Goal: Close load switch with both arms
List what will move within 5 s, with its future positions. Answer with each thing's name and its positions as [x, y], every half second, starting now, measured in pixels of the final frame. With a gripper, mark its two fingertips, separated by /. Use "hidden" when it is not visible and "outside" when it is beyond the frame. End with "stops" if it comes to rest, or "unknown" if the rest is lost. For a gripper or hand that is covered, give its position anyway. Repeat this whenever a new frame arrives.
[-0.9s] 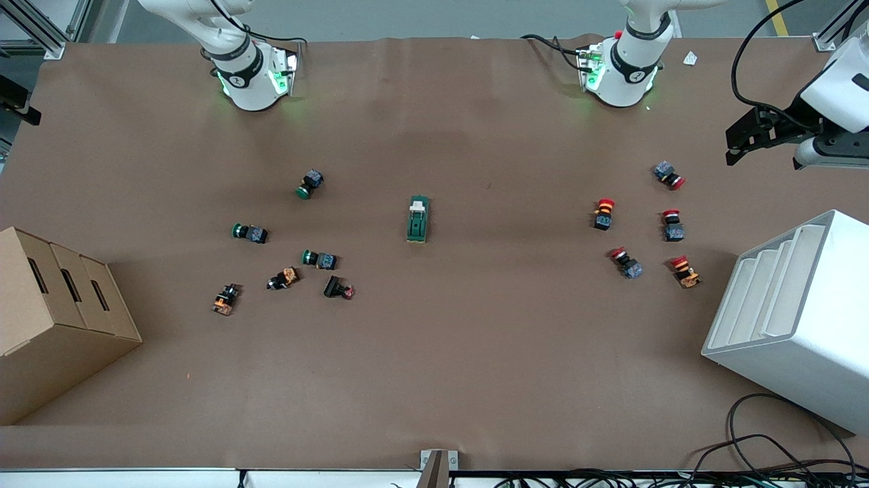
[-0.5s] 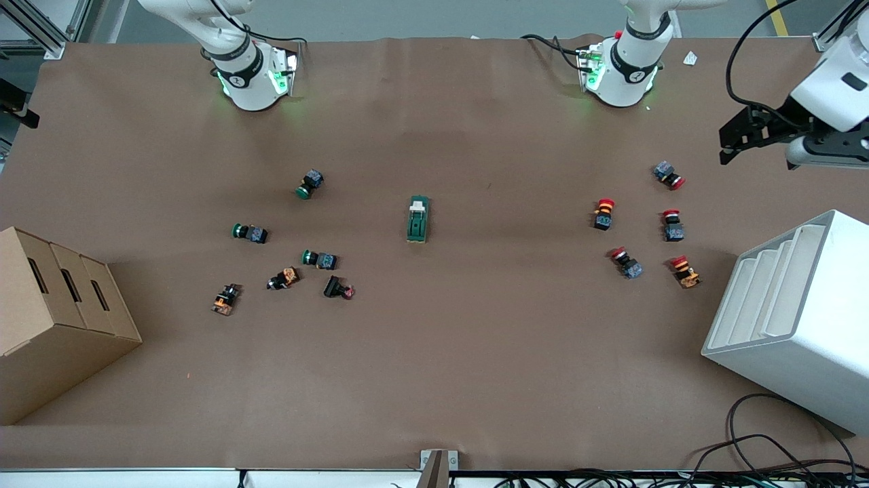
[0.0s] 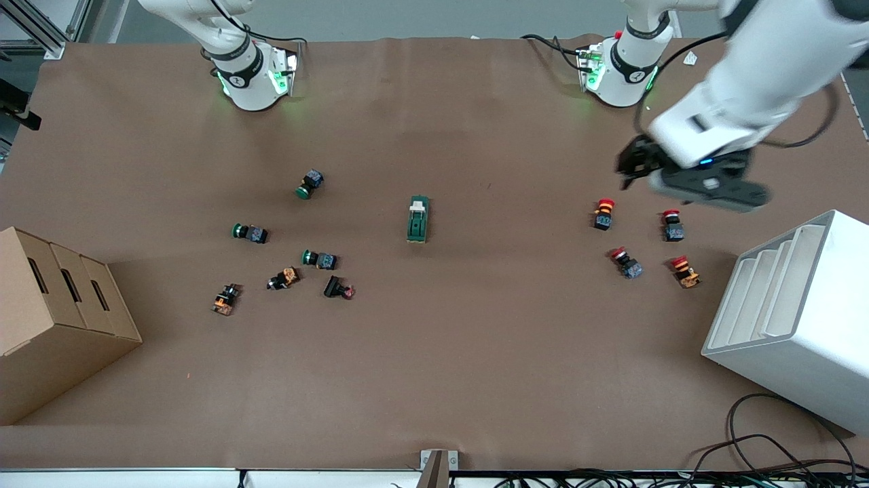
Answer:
robot's left gripper: [622, 187]/[679, 200] [463, 181]/[511, 186] [388, 176]/[427, 173] [387, 164]/[421, 159] [399, 185]/[431, 181] [399, 192]/[431, 193] [401, 199]/[434, 200] stops
robot's right gripper: outside/[38, 125] outside/[38, 154] [18, 214]/[71, 217] [104, 208]/[144, 228] [227, 209]/[254, 241] [353, 219]/[370, 252] [392, 217]/[408, 247] [407, 207]/[424, 236] [412, 202]/[429, 229] [420, 200]/[438, 227] [420, 200]/[437, 228]

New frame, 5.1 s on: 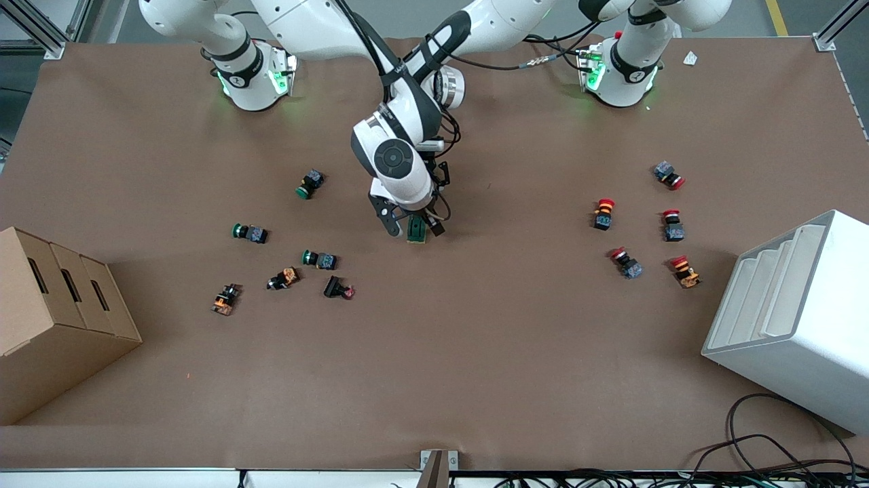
robot's left gripper: [404, 201]/[436, 202] [404, 202]/[437, 202] [405, 202]/[437, 203] [407, 205]/[439, 206] [408, 207]/[440, 207] [407, 208]/[441, 206] [405, 199]/[444, 191] [462, 211]/[512, 205] [589, 213]/[650, 214] [671, 179]/[733, 185] [703, 164]/[763, 169]
robot's right gripper: [420, 200]/[437, 228] [414, 220]/[431, 249] [412, 226]/[429, 254] [413, 231]/[429, 259] [357, 270]/[379, 296] [205, 275]/[243, 286] [64, 233]/[114, 236] [26, 205]/[83, 208] [27, 197]/[84, 198] [10, 173]/[67, 172] [22, 146]/[79, 145]

